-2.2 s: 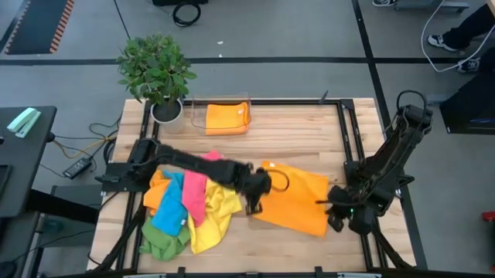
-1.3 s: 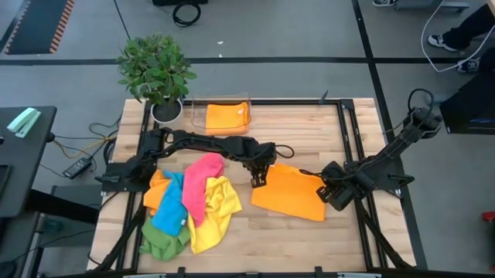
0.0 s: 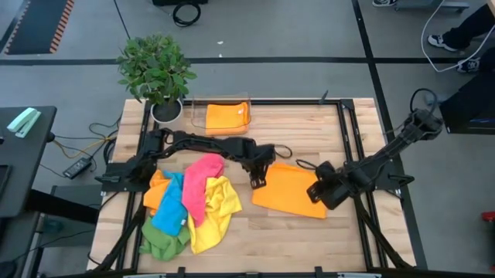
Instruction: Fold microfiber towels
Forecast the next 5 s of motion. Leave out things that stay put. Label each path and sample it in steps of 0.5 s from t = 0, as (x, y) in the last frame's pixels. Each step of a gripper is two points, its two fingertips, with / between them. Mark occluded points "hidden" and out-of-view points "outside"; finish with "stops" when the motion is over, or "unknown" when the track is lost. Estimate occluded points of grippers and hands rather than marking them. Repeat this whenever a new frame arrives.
orange microfiber towel: (291, 190) (292, 191) (288, 181) (288, 178) (289, 178) (290, 178) (290, 178) (289, 177) (287, 177) (287, 177) (284, 180)
robot's left gripper: (260, 172)/(261, 178) (267, 193)/(267, 194) (268, 205)/(268, 206) (260, 185)/(260, 185) (256, 179)/(259, 184) (255, 183)/(258, 188) (256, 187)/(257, 187) (259, 180)/(259, 180) (251, 181)/(251, 181) (251, 179)/(251, 179) (246, 184)/(246, 184)
robot's right gripper: (310, 188)/(316, 185) (314, 198)/(314, 198) (305, 168)/(305, 168) (301, 186)/(301, 186) (303, 195)/(303, 195) (304, 195)/(304, 195) (304, 195)/(304, 195) (305, 195)/(305, 195) (303, 195)/(303, 195) (284, 202)/(284, 202) (283, 210)/(283, 210)

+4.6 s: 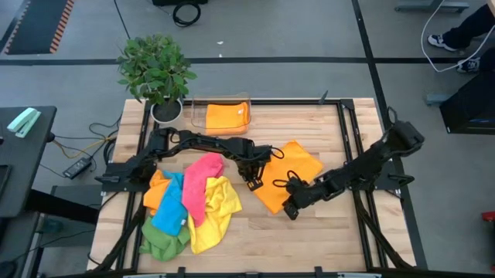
orange microfiber towel: (287, 177) (283, 181) (279, 185) (279, 185) (279, 185) (279, 185) (279, 184) (277, 181) stops
robot's left gripper: (251, 179)/(251, 179) (247, 190)/(247, 191) (257, 181)/(260, 186) (261, 164)/(264, 168) (263, 167)/(268, 171) (265, 168)/(268, 171) (266, 167)/(266, 167) (264, 162)/(265, 163) (255, 157)/(257, 159) (253, 182)/(253, 182) (256, 192)/(256, 192)
robot's right gripper: (283, 204)/(283, 204) (287, 213)/(287, 213) (303, 191)/(303, 191) (305, 183)/(305, 183) (305, 183)/(305, 183) (306, 182)/(306, 182) (307, 182)/(307, 182) (307, 181)/(307, 181) (299, 182)/(299, 182) (299, 175)/(299, 175) (303, 169)/(303, 169)

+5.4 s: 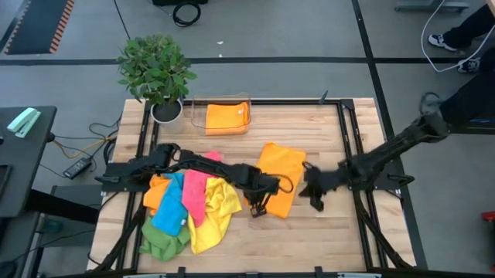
orange microfiber towel: (277, 179) (279, 179) (273, 186) (272, 191) (273, 193) (273, 194) stops
robot's left gripper: (257, 200)/(257, 201) (258, 202)/(258, 203) (256, 213)/(256, 213) (263, 218)/(263, 221) (257, 213)/(256, 217) (254, 226)/(248, 233) (257, 221)/(247, 232) (255, 221)/(251, 226) (252, 226)/(252, 226) stops
robot's right gripper: (298, 196)/(298, 196) (287, 214)/(287, 214) (292, 223)/(292, 223) (287, 222)/(287, 222) (293, 229)/(293, 228) (293, 228)/(293, 228) (293, 228)/(293, 228) (293, 228)/(293, 228) (294, 230)/(294, 229) (299, 239)/(295, 229) (299, 236)/(295, 227)

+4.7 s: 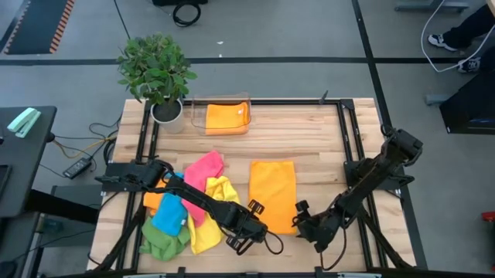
orange microfiber towel: (272, 197) (273, 197) (273, 198) (276, 206) (281, 215) (281, 215) (280, 213) (279, 211) (278, 208) (278, 205) (279, 201)
robot's left gripper: (254, 224)/(252, 229) (253, 225)/(251, 230) (252, 227)/(250, 231) (253, 230)/(253, 231) (259, 242)/(259, 243) (260, 207)/(260, 207) (260, 205)/(260, 205) (262, 194)/(263, 195) (263, 188)/(263, 189) (264, 182)/(264, 183) (259, 177)/(260, 179)
robot's right gripper: (297, 236)/(292, 226) (300, 234)/(296, 226) (300, 236)/(296, 228) (300, 235)/(300, 235) (307, 239)/(307, 239) (304, 205)/(304, 205) (302, 201)/(302, 200) (302, 200)/(304, 197) (301, 200)/(301, 199) (303, 192)/(303, 192) (302, 189)/(302, 189)

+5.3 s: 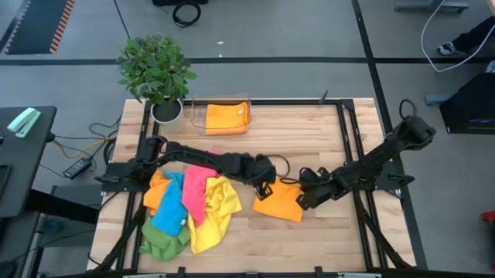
orange microfiber towel: (279, 199) (279, 199) (279, 199) (279, 199) (279, 199) (279, 199) (279, 197) (275, 189) (262, 168) (240, 130) (226, 113)
robot's left gripper: (262, 180)/(262, 180) (240, 186)/(240, 186) (245, 202)/(246, 204) (249, 181)/(256, 184) (260, 178)/(267, 181) (258, 180)/(263, 186) (259, 179)/(261, 182) (261, 176)/(261, 176) (251, 155)/(251, 156) (223, 119)/(224, 119) (206, 102)/(206, 102)
robot's right gripper: (301, 188)/(301, 188) (312, 194)/(312, 194) (312, 198)/(312, 198) (309, 198)/(314, 196) (303, 192)/(309, 191) (299, 194)/(305, 193) (299, 190)/(301, 190) (297, 183)/(297, 183) (283, 164)/(283, 164) (258, 125)/(258, 125) (240, 106)/(240, 106)

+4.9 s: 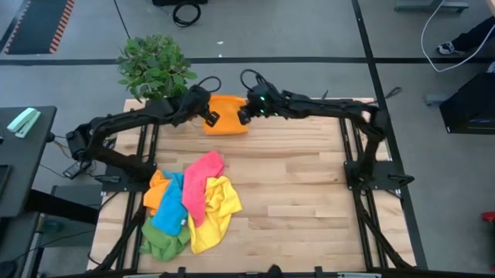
robot's left gripper: (207, 103)/(208, 103) (208, 104)/(209, 104) (208, 100)/(209, 100) (205, 104)/(211, 108) (211, 101)/(219, 108) (220, 118)/(220, 118) (217, 127)/(218, 127) (222, 118)/(223, 118) (241, 113)/(241, 114) (225, 117)/(225, 117) (211, 115)/(211, 115)
robot's right gripper: (241, 107)/(241, 107) (242, 106)/(242, 106) (242, 102)/(242, 102) (243, 101)/(247, 100) (248, 86)/(254, 83) (268, 96)/(274, 92) (269, 107)/(275, 103) (268, 107)/(274, 102) (270, 113)/(276, 108) (270, 115)/(275, 111) (269, 117)/(274, 112)

